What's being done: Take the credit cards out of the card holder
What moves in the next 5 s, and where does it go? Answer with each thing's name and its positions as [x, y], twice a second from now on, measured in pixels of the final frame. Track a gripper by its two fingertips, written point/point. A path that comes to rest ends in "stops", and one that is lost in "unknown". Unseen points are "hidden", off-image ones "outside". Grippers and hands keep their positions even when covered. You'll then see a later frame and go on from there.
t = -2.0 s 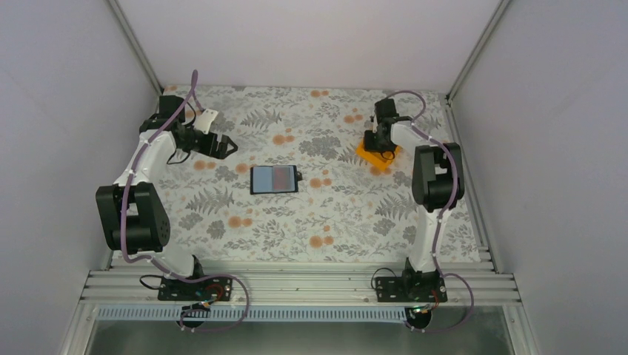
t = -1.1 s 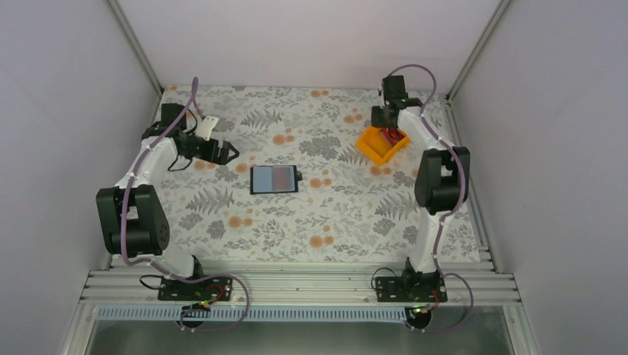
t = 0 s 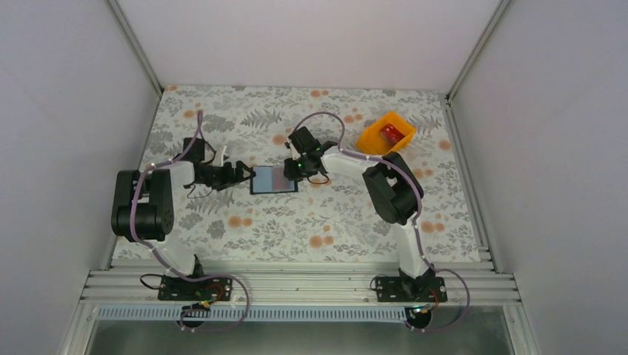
black card holder with blue sleeves: [275, 179] [265, 183] [262, 184] [256, 163] [255, 126] [259, 118] [261, 127] stops
red card with dark stripe: [283, 178] [272, 183] hidden [260, 149] [263, 129] [268, 122] [270, 132] [269, 127] [267, 126] [266, 130] [267, 131]
robot's left gripper: [239, 181]/[255, 174] [248, 181]/[257, 177] [252, 182]/[253, 181] [250, 163]/[251, 163] [245, 111]/[246, 113] [241, 116]/[241, 119] [239, 122]/[240, 125] [241, 116]/[241, 120] stops
robot's right gripper: [285, 175]/[293, 173] [275, 178]/[279, 178] [264, 178]/[268, 177] [264, 158]/[271, 157] [296, 124]/[307, 112] [293, 126]/[302, 99] [291, 135]/[296, 107] [284, 146]/[286, 118] [289, 143]/[289, 130] [279, 139]/[280, 117] [286, 145]/[285, 130]

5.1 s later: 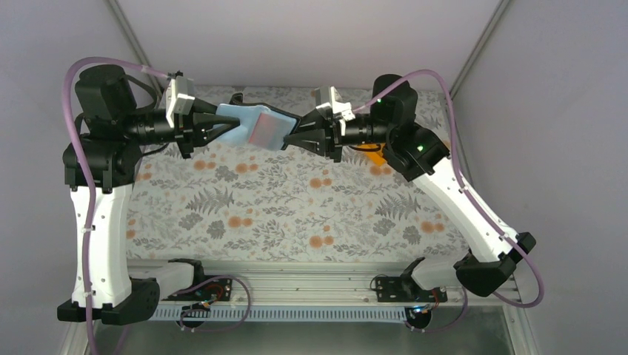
black card holder with blue sleeves: [256, 126] [256, 128] [253, 124] [248, 120] [249, 122] [246, 121] [248, 119] [248, 117] [254, 115] [295, 109] [275, 120]
orange bin: [381, 145] [383, 142] [387, 137] stops
robot's left gripper: [238, 117]/[238, 120] [241, 121]/[241, 125] [240, 113]/[241, 119] [238, 97]/[248, 124] [246, 115]/[246, 118] [244, 112]/[245, 114] [243, 111]/[244, 113] [244, 108]/[245, 110] [242, 108]/[244, 114] [212, 89]/[227, 101] [249, 122]/[258, 130]
robot's right gripper: [285, 139]/[284, 130] [271, 130]/[272, 119] [259, 118]/[260, 116] [255, 116]/[256, 114] [273, 147]/[275, 130] [272, 154]/[271, 129] [269, 126]/[271, 119] [268, 147]/[270, 122] [270, 115]/[271, 113] [307, 119]/[310, 119] [276, 136]/[277, 135]

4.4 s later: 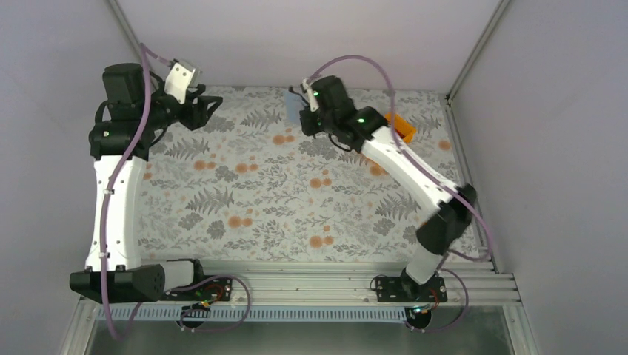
black card holder with blue sleeves: [297, 108] [277, 118] [258, 129] [263, 126] [260, 129] [253, 131] [251, 125] [251, 122] [242, 131] stops
red card with dark stripe: hidden hidden [261, 136] [271, 129] hidden hidden [259, 128] [259, 125] [248, 134] stops
robot's left gripper: [205, 88]/[222, 99] [252, 123]/[259, 131] [230, 112]/[249, 124] [179, 96]/[200, 103] [261, 131]/[263, 133] [255, 132]/[256, 133] [221, 120]/[222, 121] [233, 111]/[237, 114] [243, 123]/[246, 128] [241, 124]/[244, 130] [239, 123]/[243, 131]
robot's right gripper: [306, 112]/[308, 111] [279, 136]/[281, 136] [266, 135]/[267, 135] [275, 122]/[277, 122] [265, 129]/[267, 128] [258, 127]/[259, 126] [259, 125]/[261, 124] [262, 113]/[263, 113] [250, 126]/[251, 125] [251, 126]/[252, 125] [255, 123]/[256, 122]

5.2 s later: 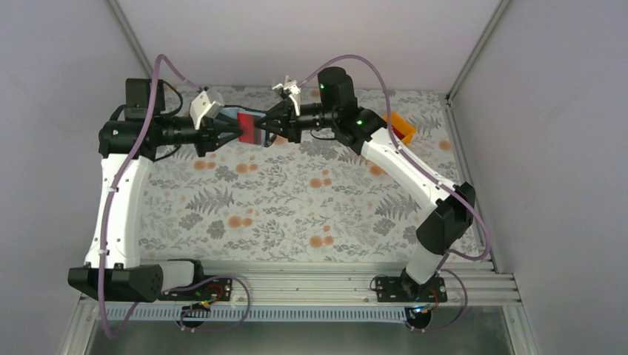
black card holder with blue sleeves: [246, 127] [249, 126] [251, 131] [251, 133] [251, 136] [252, 137] [253, 138] [258, 137] [268, 141] [258, 189] [262, 193]
red card with dark stripe: [250, 128] [253, 129] [254, 137] [254, 138] [254, 141] [255, 142] [257, 143] [252, 141] [239, 133] [247, 130] [261, 136]
robot's left gripper: [238, 124]/[241, 132] [240, 124]/[243, 133] [249, 137]/[249, 138] [249, 139]/[249, 140] [249, 142]/[249, 143] [249, 144]/[249, 145] [248, 143]/[249, 150] [247, 146]/[247, 147] [230, 132]/[230, 134] [238, 130]/[239, 131] [253, 135]/[253, 136]
robot's right gripper: [255, 124]/[256, 122] [260, 127]/[260, 125] [260, 132]/[260, 127] [265, 148]/[263, 132] [267, 147]/[266, 132] [269, 146]/[269, 136] [272, 143]/[272, 141] [275, 144]/[275, 143] [288, 143]/[289, 142] [272, 183]/[277, 182] [286, 139]/[296, 117]

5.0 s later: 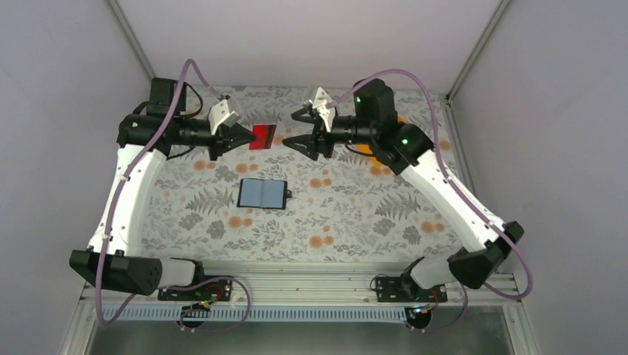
red card with dark stripe: [262, 136] [270, 123] [278, 111] [284, 100] [283, 97] [281, 122] hidden hidden [287, 131] hidden hidden
robot's left gripper: [254, 136]/[254, 137] [257, 147]/[257, 148] [257, 113]/[261, 144] [271, 92]/[268, 113] [273, 100]/[274, 102] [276, 125]/[277, 126] [279, 134]/[279, 136] [280, 138]/[280, 140] [281, 140]/[281, 142] [287, 146]/[287, 147] [290, 144]/[290, 154]
robot's right gripper: [284, 141]/[293, 116] [267, 144]/[267, 139] [293, 112]/[294, 111] [297, 101]/[297, 100] [288, 102]/[302, 66] [283, 139]/[288, 111] [284, 131]/[285, 121] [289, 135]/[290, 124] [289, 140]/[291, 128] [297, 152]/[298, 140] [298, 148]/[298, 147]

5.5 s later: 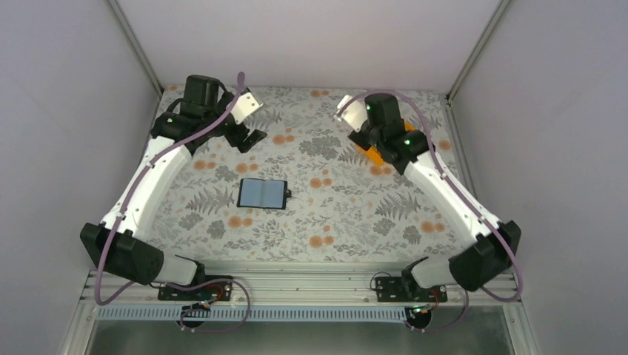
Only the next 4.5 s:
robot's left gripper: [246, 107]/[266, 136] [232, 113]/[256, 135] [235, 115]/[258, 136] [235, 115]/[258, 136] [233, 116]/[256, 136] [234, 116]/[257, 137] [233, 116]/[256, 137] [233, 117]/[256, 137] [232, 116]/[255, 137] [192, 104]/[223, 117]
robot's right gripper: [357, 118]/[358, 117] [394, 125]/[395, 125] [396, 122]/[397, 122] [400, 130]/[402, 128] [393, 134]/[405, 124] [387, 137]/[404, 123] [378, 127]/[395, 116] [380, 139]/[385, 138] [386, 135]/[392, 135] [381, 104]/[410, 100]

